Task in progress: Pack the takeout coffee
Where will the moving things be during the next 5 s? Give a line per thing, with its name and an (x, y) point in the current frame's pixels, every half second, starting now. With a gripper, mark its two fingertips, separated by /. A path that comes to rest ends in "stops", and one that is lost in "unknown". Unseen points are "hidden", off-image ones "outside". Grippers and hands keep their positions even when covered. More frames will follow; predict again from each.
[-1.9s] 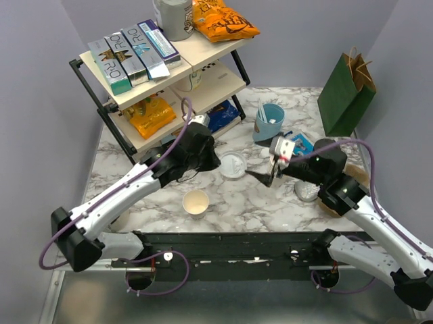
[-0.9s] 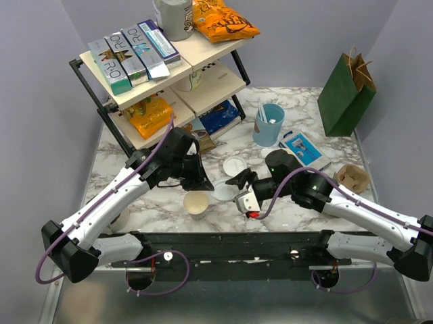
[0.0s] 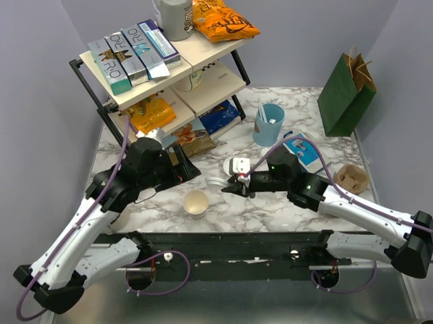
white plastic lid: (217, 183) (202, 190) (201, 198) (201, 199) (202, 199) (202, 199) (201, 201) (200, 204) (199, 205) stops
robot's left gripper: (179, 180)/(200, 172) (164, 196)/(183, 188) (171, 197)/(190, 191) (174, 198)/(191, 191) (175, 200)/(193, 193) (181, 205)/(199, 199) (184, 206)/(201, 200) (185, 207)/(200, 200) (185, 207)/(198, 201) (185, 209)/(196, 203) (186, 208)/(194, 204)
robot's right gripper: (221, 189)/(221, 186) (204, 194)/(205, 192) (200, 199)/(202, 197) (198, 200)/(203, 197) (201, 197)/(208, 193) (204, 199)/(211, 195) (203, 202)/(211, 197) (203, 204)/(211, 199) (202, 205)/(211, 200) (201, 207)/(209, 202) (202, 209)/(209, 204)

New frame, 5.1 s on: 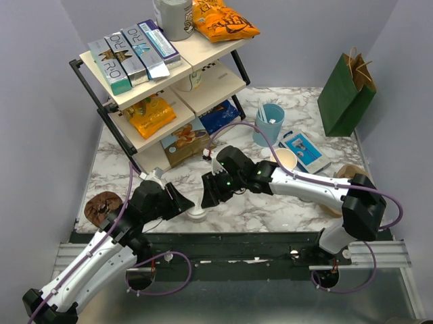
white plastic lid: (197, 206) (199, 202) (197, 199) (193, 199) (193, 197) (191, 195) (191, 193) (189, 190) (189, 192) stops
white paper cup: (197, 209) (199, 206) (197, 202) (194, 202) (193, 200) (191, 198) (191, 196) stops
robot's left gripper: (186, 208)/(194, 204) (188, 206)/(194, 202) (187, 206)/(193, 202) (178, 208)/(193, 198) (171, 202)/(188, 192) (174, 197)/(190, 186) (181, 198)/(189, 190) (181, 196)/(187, 189) (178, 200)/(189, 192) (172, 199)/(189, 189) (165, 195)/(183, 185)
robot's right gripper: (202, 206)/(210, 201) (204, 200)/(211, 198) (201, 196)/(207, 192) (194, 191)/(204, 184) (192, 189)/(206, 181) (194, 197)/(208, 193) (195, 197)/(202, 195) (195, 191)/(200, 187) (195, 190)/(204, 182) (191, 190)/(198, 177) (189, 187)/(202, 176)

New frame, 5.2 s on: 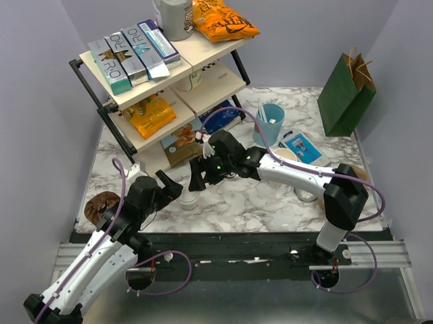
robot's left gripper: (164, 197)/(181, 186) (174, 195)/(184, 188) (181, 194)/(186, 189) (181, 192)/(185, 188) (179, 193)/(185, 187) (173, 196)/(188, 185) (171, 192)/(186, 181) (173, 192)/(188, 182) (181, 193)/(190, 185) (182, 193)/(190, 186) (178, 197)/(191, 188)
robot's right gripper: (189, 190)/(203, 182) (188, 190)/(200, 186) (192, 193)/(202, 190) (193, 189)/(201, 186) (191, 188)/(205, 184) (190, 185)/(205, 180) (192, 183)/(206, 179) (194, 186)/(203, 184) (196, 189)/(200, 188) stops

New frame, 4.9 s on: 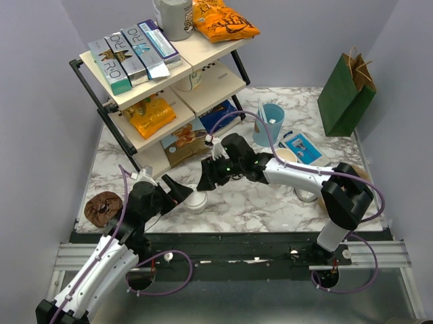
robot's left gripper: (178, 199)/(191, 189) (177, 194)/(191, 185) (178, 194)/(192, 186) (179, 196)/(191, 188) (180, 196)/(191, 189) (178, 197)/(187, 191) (176, 203)/(190, 194) (171, 190)/(186, 182) (160, 189)/(177, 179) (173, 200)/(187, 191) (179, 196)/(186, 191)
robot's right gripper: (198, 189)/(206, 183) (196, 187)/(210, 181) (197, 199)/(213, 199) (194, 197)/(208, 197) (197, 200)/(203, 200) (197, 196)/(202, 194) (197, 189)/(208, 184) (203, 174)/(220, 165) (229, 157)/(249, 152) (232, 160)/(252, 156) (232, 161)/(252, 158)

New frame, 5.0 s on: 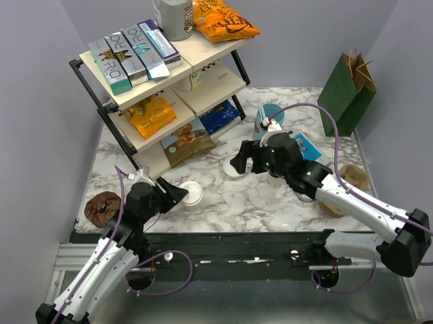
white plastic lid: (191, 193) (192, 190) (196, 190) (199, 192) (199, 192) (199, 192) (197, 194) hidden hidden hidden hidden
robot's left gripper: (178, 197)/(186, 191) (181, 193)/(187, 189) (181, 193)/(192, 187) (182, 194)/(197, 188) (175, 188)/(192, 181) (168, 195)/(186, 187) (173, 195)/(189, 188) (177, 195)/(194, 187) (168, 195)/(184, 183) (155, 190)/(170, 176) (155, 191)/(171, 177)
robot's right gripper: (232, 161)/(252, 158) (232, 162)/(252, 159) (236, 161)/(256, 158) (242, 159)/(262, 156) (244, 157)/(266, 153) (217, 202)/(227, 180) (204, 214)/(212, 192) (196, 208)/(208, 189) (180, 199)/(191, 182) (168, 190)/(179, 174) (169, 190)/(181, 172)

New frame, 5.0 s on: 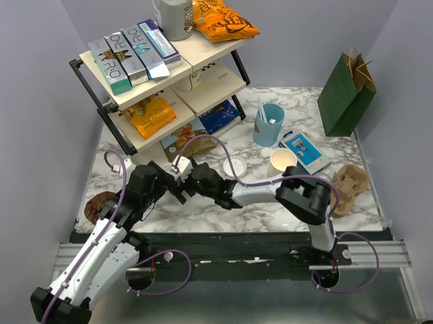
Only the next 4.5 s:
robot's left gripper: (155, 191)/(171, 177) (153, 190)/(171, 177) (165, 182)/(184, 171) (176, 171)/(193, 164) (181, 168)/(198, 162) stops
robot's right gripper: (171, 190)/(183, 172) (203, 180)/(221, 164) (298, 151)/(321, 159) (336, 165)/(352, 177) (340, 170)/(349, 177) (341, 172)/(347, 176) (344, 172)/(344, 172) (348, 167)/(348, 168) (342, 171)/(348, 176) (340, 173)/(346, 178)

